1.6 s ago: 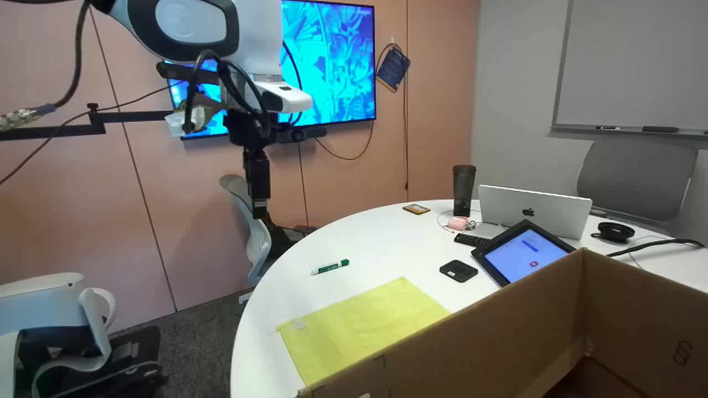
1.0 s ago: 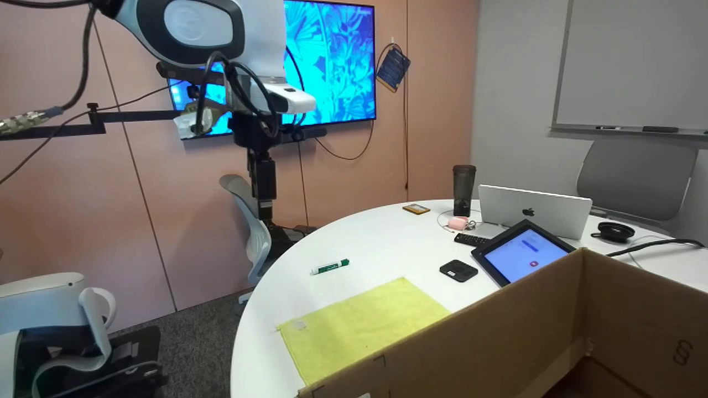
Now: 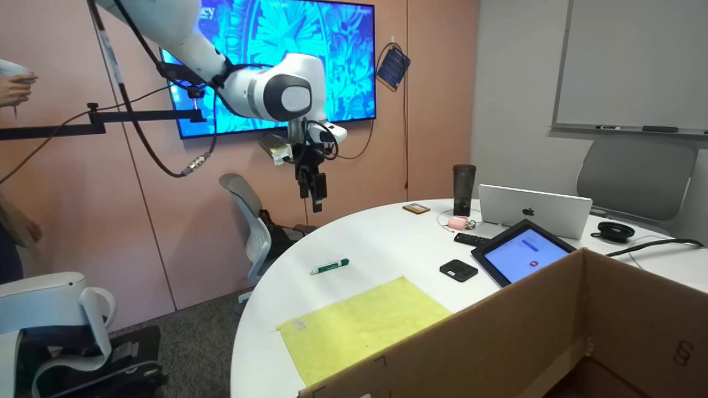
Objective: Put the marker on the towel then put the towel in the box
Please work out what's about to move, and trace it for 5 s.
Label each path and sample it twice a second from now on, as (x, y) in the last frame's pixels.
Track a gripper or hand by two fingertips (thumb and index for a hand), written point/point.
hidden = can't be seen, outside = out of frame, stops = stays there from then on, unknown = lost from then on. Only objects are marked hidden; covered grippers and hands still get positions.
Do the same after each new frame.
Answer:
green marker: (330, 266) (330, 266) (330, 266) (330, 266) (330, 266) (330, 266) (336, 256) (345, 241) (355, 257) (364, 287) (373, 317)
bystander's hand: (41, 232)/(37, 242) (37, 241)/(38, 252) (33, 251)/(39, 262) (33, 251)/(40, 263) (33, 251)/(40, 263) (29, 239)/(30, 250) stops
gripper: (318, 212)/(306, 199) (324, 228)/(312, 216) (329, 249)/(317, 237) (332, 266)/(320, 253) (336, 275)/(324, 262) (334, 269)/(329, 264) (332, 268)/(330, 265) (344, 248)/(342, 246) (361, 243)/(359, 241) (366, 279)/(363, 276) (376, 323)/(374, 319)

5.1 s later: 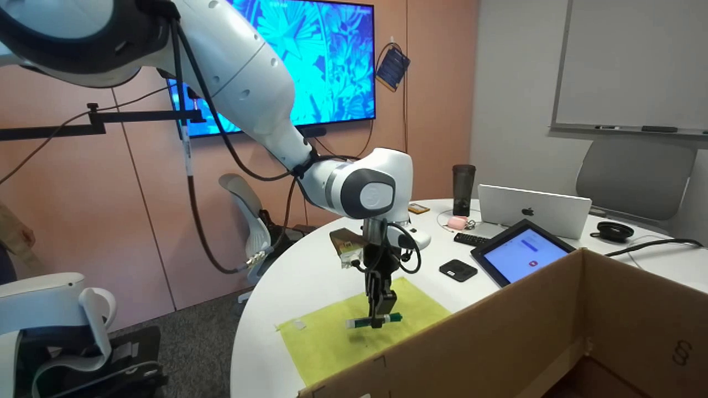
green marker: (374, 321) (373, 332) (372, 342) (360, 324) (352, 312) (350, 306) (351, 303) (351, 303) (351, 303) hidden hidden
yellow-green towel: (364, 331) (364, 331) (364, 331) (362, 326) (359, 320) (360, 315) stops
gripper: (376, 327)/(374, 323) (374, 350)/(372, 346) (374, 349)/(373, 345) (365, 335)/(361, 327) (358, 329)/(348, 313) (363, 319)/(351, 299) (370, 302)/(359, 281) (361, 333)/(356, 305) (355, 361)/(355, 328) (361, 367)/(362, 332) (366, 377)/(368, 339)

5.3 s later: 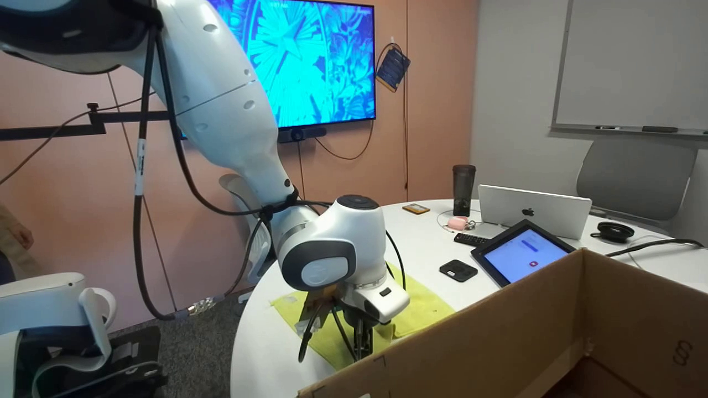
yellow-green towel: (361, 313) (361, 312) (361, 312) (361, 309) (361, 307) (357, 298) (345, 291) (333, 289) stops
gripper: (364, 380)/(365, 343) (362, 378)/(361, 341) (357, 363)/(356, 344) (346, 349)/(346, 346) (346, 341)/(346, 338) (340, 301)/(339, 298) (312, 275)/(311, 273) (295, 278)/(294, 276) (302, 280)/(295, 270) (316, 252)/(301, 238) (353, 254)/(342, 237)

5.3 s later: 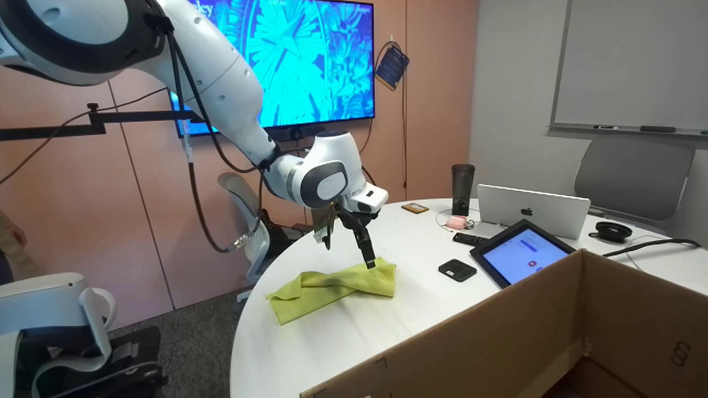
gripper: (371, 266)/(363, 246) (371, 288)/(373, 266) (363, 298)/(371, 277) (362, 308)/(374, 288) (364, 312)/(374, 296) (369, 304)/(372, 300) (372, 300)/(373, 299) (377, 297)/(381, 291) (378, 293)/(387, 275) (377, 298)/(387, 278) (382, 300)/(388, 287)

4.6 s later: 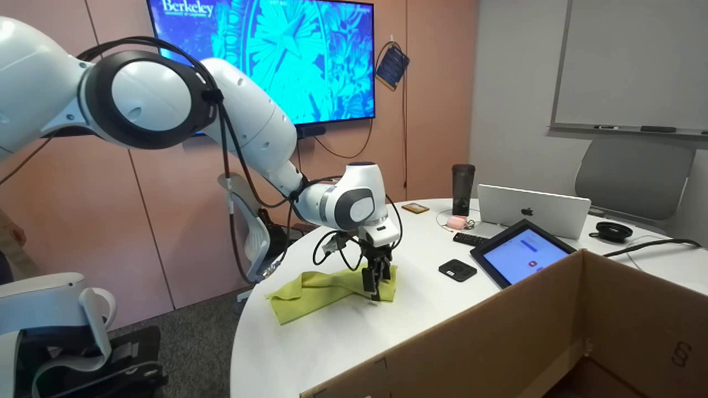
gripper: (377, 300)/(387, 280) (383, 298)/(388, 287) (387, 288)/(387, 288) (382, 275)/(382, 275) (365, 247)/(365, 247) (354, 253)/(355, 250) (349, 240)/(352, 227) (338, 239)/(333, 224) (338, 260)/(322, 245) (322, 284)/(297, 270) (305, 297)/(280, 280)

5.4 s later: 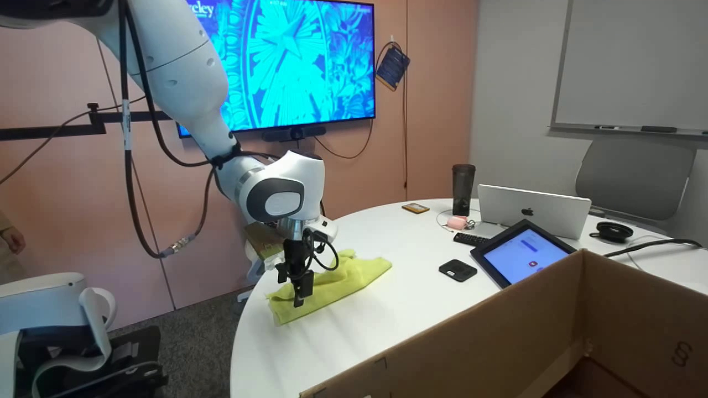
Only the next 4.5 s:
yellow-green towel: (327, 285) (327, 285) (327, 286) (326, 287) (320, 292) (311, 300) (311, 298) (319, 290) (325, 287) (330, 285)
gripper: (298, 304)/(282, 283) (296, 323)/(290, 299) (293, 330)/(290, 311) (293, 321)/(292, 316) (287, 325)/(287, 324) (270, 327)/(270, 326) (278, 307)/(278, 306) (307, 260)/(307, 259) (319, 259)/(319, 258) (323, 269)/(324, 257)

